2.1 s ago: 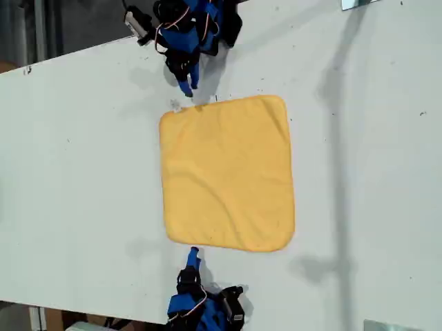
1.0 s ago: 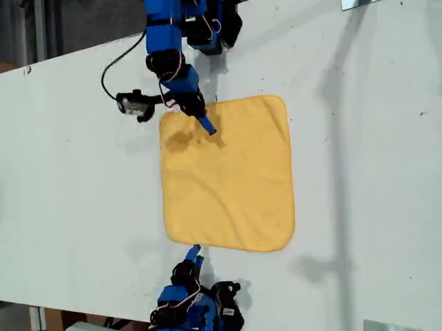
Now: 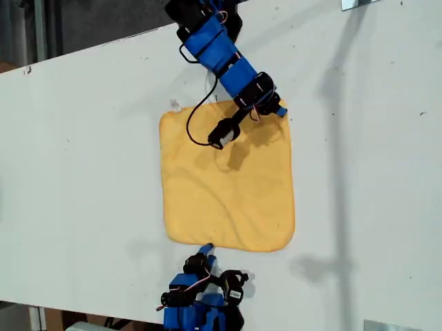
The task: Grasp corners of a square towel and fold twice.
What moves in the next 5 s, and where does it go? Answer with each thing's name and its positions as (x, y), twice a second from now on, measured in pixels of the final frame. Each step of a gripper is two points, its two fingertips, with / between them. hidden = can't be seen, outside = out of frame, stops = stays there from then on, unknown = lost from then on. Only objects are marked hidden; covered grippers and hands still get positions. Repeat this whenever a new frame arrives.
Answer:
yellow square towel: (227, 174) (227, 172) (226, 172) (226, 171) (225, 171) (225, 171) (224, 171) (220, 173) (204, 174) (166, 174) (149, 174)
left gripper: (285, 113)/(274, 103) (278, 112)/(271, 103) (274, 108)/(271, 104) (274, 108)/(270, 104) (273, 108)/(270, 104) (273, 108)/(270, 104) (273, 108)/(270, 105) (259, 114)/(257, 110) (210, 125)/(208, 122) (139, 117)/(139, 114) (119, 114)/(119, 111)
right gripper: (211, 244)/(214, 257) (217, 242)/(219, 254) (244, 233)/(242, 241) (260, 231)/(259, 241) (276, 229)/(276, 241) (283, 226)/(281, 238) (280, 226)/(278, 234) (264, 228)/(263, 232) (215, 230)/(214, 234) (146, 243)/(147, 247) (118, 242)/(120, 246)

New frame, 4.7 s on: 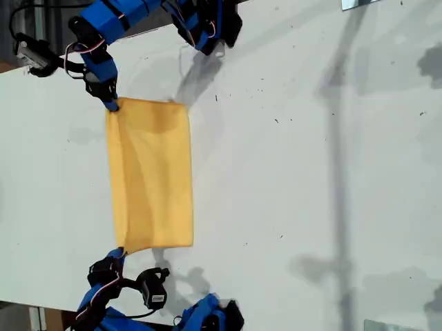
yellow square towel: (151, 173) (148, 174) (156, 173) (164, 173) (164, 173) (164, 173) (164, 174) (164, 174) (164, 173) (164, 165) (163, 160)
left gripper: (115, 110)/(116, 106) (121, 115)/(121, 113) (138, 112)/(139, 109) (154, 110)/(155, 106) (163, 121)/(162, 107) (161, 121)/(161, 106) (160, 117)/(161, 101) (165, 117)/(165, 99) (168, 128)/(168, 106) (166, 117)/(165, 98) (161, 117)/(160, 104)
right gripper: (122, 249)/(124, 252) (116, 239)/(118, 243) (135, 237)/(138, 241) (153, 237)/(156, 241) (160, 234)/(163, 243) (171, 225)/(177, 244) (163, 231)/(171, 252) (157, 248)/(168, 267) (168, 257)/(180, 273) stops

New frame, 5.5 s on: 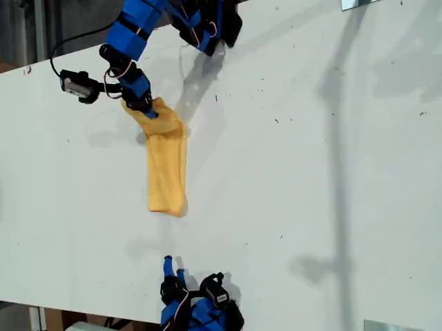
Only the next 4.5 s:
yellow square towel: (162, 155) (162, 166) (162, 176) (163, 183) (163, 184) (171, 182) (188, 179) (205, 176) (213, 175) (213, 175)
left gripper: (155, 116)/(155, 110) (156, 147)/(156, 141) (158, 178)/(157, 171) (161, 202)/(159, 188) (163, 203)/(160, 183) (173, 191)/(168, 174) (194, 182)/(188, 167) (216, 172)/(207, 159) (200, 147)/(195, 137) (162, 115)/(164, 109)

